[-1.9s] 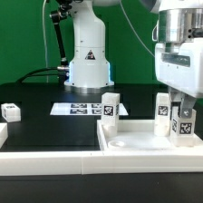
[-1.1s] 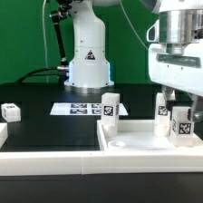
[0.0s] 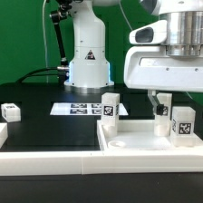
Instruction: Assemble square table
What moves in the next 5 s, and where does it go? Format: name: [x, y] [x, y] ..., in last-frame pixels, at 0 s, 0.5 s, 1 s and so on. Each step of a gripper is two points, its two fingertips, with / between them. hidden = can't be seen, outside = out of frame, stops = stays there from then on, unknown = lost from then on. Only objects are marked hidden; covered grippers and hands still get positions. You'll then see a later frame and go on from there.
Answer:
white square tabletop: [152, 141] [152, 141] [148, 140] [141, 139] [133, 137] [130, 137] stops
white table leg with tags: [110, 112] [110, 112] [110, 111] [110, 109] [110, 107] [109, 107] [107, 109] stops
white table leg with tags: [183, 128] [183, 128] [180, 128] [172, 128] [164, 128] stops
gripper: [162, 115]/[201, 117] [161, 116]/[200, 117] [165, 116]/[194, 116] [171, 116]/[188, 117] [158, 114]/[174, 117] [152, 112]/[180, 116] [142, 101]/[181, 105] [135, 98]/[174, 100] [126, 97]/[164, 98] [86, 92]/[121, 93] [69, 96]/[94, 94]

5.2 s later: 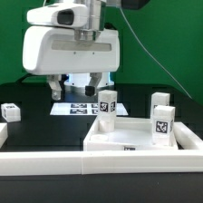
gripper: [60, 99]/[86, 96] [43, 102]/[70, 98] [38, 101]/[64, 98] [33, 98]/[58, 94] [20, 98]/[45, 95] [29, 102]/[54, 97] [22, 107]/[47, 101] [16, 112]/[40, 105] [16, 116]/[40, 108] outside/[20, 106] outside/[19, 106]

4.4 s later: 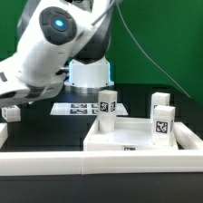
white table leg with tags: [11, 112] [11, 112] [11, 112] [11, 112] [11, 112] [12, 112] [12, 112] [15, 106] [20, 101] [25, 97] [30, 93]
gripper: outside/[22, 106] outside/[20, 106] outside/[21, 108] [0, 113]/[26, 108] [1, 114]/[26, 109] [8, 112]/[19, 110] [7, 111]/[19, 109] [11, 102]/[23, 100] [11, 100]/[23, 99] [17, 84]/[30, 84] [19, 84]/[32, 84]

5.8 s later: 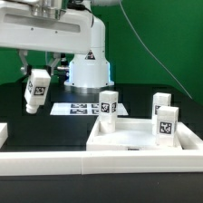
white table leg with tags: [37, 90] [59, 84] [64, 87] [74, 91] [86, 94] [91, 99] [92, 105] [94, 105] [92, 107] [98, 110] [105, 113]
gripper: [30, 75]/[45, 75] [49, 68]/[65, 69] [52, 69]/[68, 70] [68, 74]/[84, 74] [76, 76]/[93, 76] [87, 84]/[103, 83] [83, 87]/[100, 87] [86, 86]/[103, 86] [83, 88]/[100, 89] [88, 90]/[104, 91] [98, 94]/[115, 95]

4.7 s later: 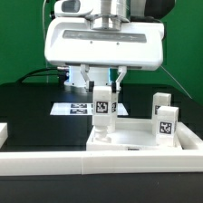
white table leg with tags: [108, 109] [108, 109] [108, 109] [108, 109] [109, 109] [105, 109] [102, 110] [101, 110] stops
white table leg with tags: [161, 112] [161, 112] [161, 112] [161, 112] [162, 112] [158, 112] [155, 111] [154, 111] stops
white table leg with tags: [102, 111] [106, 114] [106, 115] [106, 114] [104, 117] [102, 120] [103, 120] [104, 121] stops
gripper: [93, 91]/[110, 92] [99, 96]/[115, 96] [99, 96]/[115, 97] [98, 94]/[115, 95] [95, 99]/[112, 100] [95, 102]/[111, 103] [93, 102]/[114, 104] [85, 101]/[121, 105] [87, 100]/[124, 102] [93, 102]/[129, 102] [86, 105]/[123, 104]

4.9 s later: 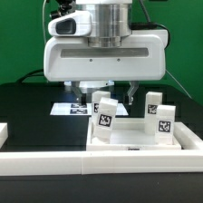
white square tabletop: [130, 138] [130, 138] [130, 138] [129, 138] [124, 139] [124, 139] [126, 139] [127, 139] stops
white table leg with tags: [101, 110] [101, 110] [101, 110] [100, 110] [94, 111] [93, 111] [94, 111] [92, 112] stops
white table leg with tags: [153, 111] [153, 111] [153, 111] [153, 111] [146, 111] [145, 111] [146, 111] [143, 110] [141, 110] stops
white table leg with tags: [165, 126] [165, 126] [165, 126] [164, 126] [159, 126] [159, 126] [163, 126] [166, 125] [167, 124] stops
white table leg with tags: [105, 121] [105, 121] [104, 121] [100, 122] [95, 122] [93, 122] [96, 123] [100, 123] [106, 123] [108, 123] [109, 123]
gripper: [86, 104]/[123, 104] [84, 105]/[121, 104] [80, 106]/[118, 105] [87, 107]/[109, 107] [86, 107]/[103, 107] [86, 107]/[102, 109] [90, 108]/[101, 110] [99, 108]/[103, 111] [110, 108]/[109, 112] [116, 109]/[111, 112] [118, 107]/[112, 115]

